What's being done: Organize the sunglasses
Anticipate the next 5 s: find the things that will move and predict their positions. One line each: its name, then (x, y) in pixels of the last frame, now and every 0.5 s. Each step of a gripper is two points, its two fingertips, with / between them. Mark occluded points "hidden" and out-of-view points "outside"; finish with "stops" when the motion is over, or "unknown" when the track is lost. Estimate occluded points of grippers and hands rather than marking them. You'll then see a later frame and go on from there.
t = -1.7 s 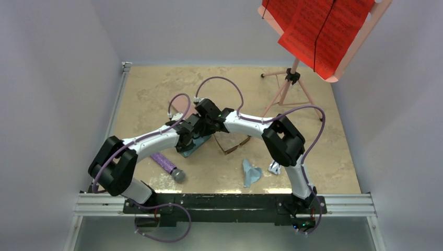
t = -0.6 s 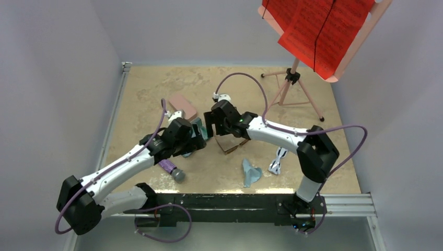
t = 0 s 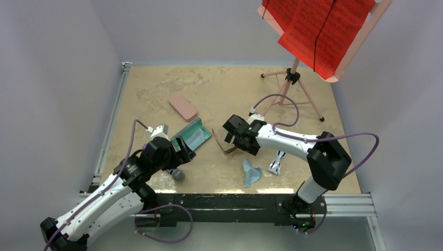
brown sunglasses: (233, 144) (233, 144) (233, 145) (223, 148) (216, 152) (219, 154) (223, 155) (224, 157) (220, 158) (219, 155) (219, 152)
robot's left gripper: (178, 160)/(195, 154) (177, 164)/(194, 158) (176, 164)/(194, 159) (214, 164)/(218, 168) (222, 165)/(218, 175) (224, 164)/(221, 173) (207, 152)/(209, 164) (184, 132)/(200, 135) (195, 135)/(212, 135) (206, 136)/(222, 136) (207, 141)/(221, 141)
robot's right gripper: (232, 140)/(249, 148) (237, 141)/(248, 149) (244, 145)/(245, 146) (229, 149)/(229, 150) (214, 152)/(214, 152) (213, 155)/(213, 155) (222, 153)/(223, 153) (220, 156)/(220, 156) (216, 157)/(217, 157) (210, 153)/(211, 153) (215, 147)/(215, 147)

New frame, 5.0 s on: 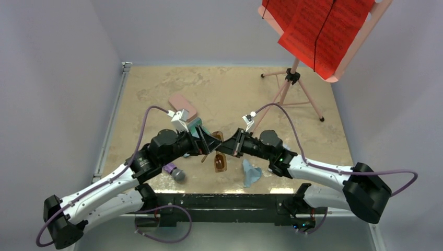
brown sunglasses: (219, 152) (220, 152) (221, 152) (221, 152) (222, 153) (224, 153) (224, 152) (223, 150) (224, 145) stops
robot's left gripper: (207, 141)/(221, 141) (208, 147)/(218, 148) (200, 149)/(212, 145) (205, 143)/(211, 139) (219, 146)/(225, 146) (221, 148)/(226, 149) (215, 156)/(224, 156) (221, 155)/(227, 156) (226, 160)/(227, 162) stops
robot's right gripper: (215, 147)/(215, 147) (218, 145)/(218, 145) (219, 145)/(219, 145) (216, 148)/(216, 148) (217, 148)/(217, 148) (219, 150)/(219, 150) (218, 146)/(218, 146) (218, 145)/(218, 145) (220, 139)/(220, 139) stops

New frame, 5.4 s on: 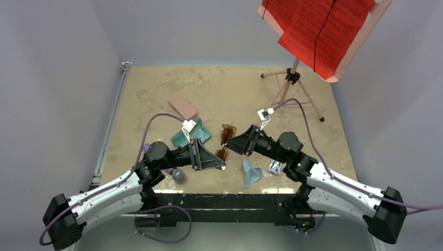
brown sunglasses: (224, 146) (223, 145) (205, 135) (202, 128) (199, 138) (197, 140) (195, 141) (194, 141) (193, 141) (195, 140) (197, 140)
robot's left gripper: (225, 162)/(225, 162) (222, 159)/(222, 159) (205, 150)/(208, 150) (196, 141)/(199, 143) (195, 149)/(198, 151) (191, 152)/(195, 152) (191, 152)/(195, 153) (188, 153)/(192, 153) (185, 154)/(191, 155) (189, 152)/(193, 153) (192, 152)/(195, 153)
robot's right gripper: (222, 142)/(224, 142) (225, 147)/(228, 146) (238, 148)/(243, 147) (240, 149)/(252, 148) (243, 149)/(253, 146) stops

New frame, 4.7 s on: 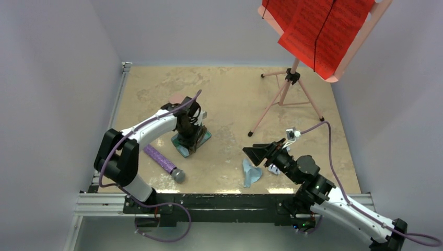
brown sunglasses: (196, 139) (197, 141) (197, 142) (197, 142) (197, 142) (196, 143) (195, 142) hidden hidden (196, 144) (207, 144)
teal glasses case: (192, 137) (192, 137) (192, 137) (192, 137) (191, 137) (190, 137) (190, 137) (190, 137) (191, 138) (192, 139) (201, 143)
robot's left gripper: (191, 150)/(195, 151) (186, 151)/(199, 155) (183, 150)/(200, 155) (184, 143)/(202, 148) (162, 133)/(180, 126) (168, 136)/(183, 125) (172, 138)/(186, 128) (173, 137)/(187, 128) (173, 137)/(187, 128) (175, 139)/(188, 130) (189, 150)/(200, 142)
robot's right gripper: (243, 148)/(253, 145) (244, 148)/(253, 145) (243, 148)/(253, 145) (240, 149)/(250, 146) (215, 142)/(224, 143) (196, 155)/(201, 155) (190, 149)/(196, 150) (187, 145)/(193, 145) (187, 142)/(193, 142) (192, 138)/(201, 138) (210, 144)/(218, 146)

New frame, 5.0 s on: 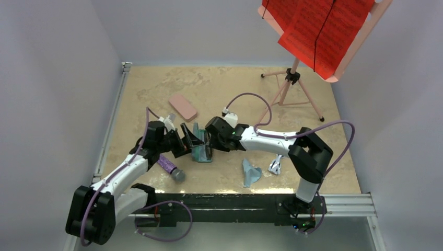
robot's right gripper: (211, 144)/(219, 146) (211, 143)/(216, 144) (210, 149)/(214, 149) (211, 147)/(211, 147) (212, 146)/(212, 146) (211, 146)/(212, 146) (206, 151)/(211, 149) (205, 150)/(210, 149) (203, 150)/(208, 149) (203, 151)/(207, 150) (206, 147)/(212, 146)

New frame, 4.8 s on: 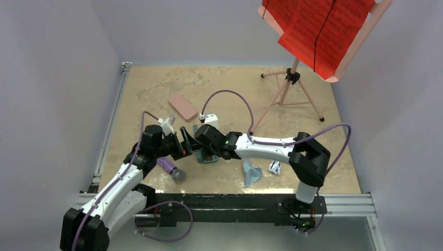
robot's left gripper: (192, 152)/(203, 147) (190, 151)/(202, 144) (189, 150)/(202, 143) (197, 148)/(211, 142) (205, 151)/(219, 145) (189, 133)/(204, 130) (165, 153)/(182, 144) (165, 158)/(182, 150) (156, 158)/(173, 145) (167, 107)/(182, 95) (173, 106)/(188, 97)
robot's right gripper: (205, 148)/(209, 146) (213, 148)/(222, 148) (216, 151)/(218, 152) (214, 151)/(217, 151) (213, 149)/(216, 150) (221, 135)/(232, 137) (251, 146)/(265, 149) (220, 147)/(239, 148) (195, 149)/(215, 149) stops

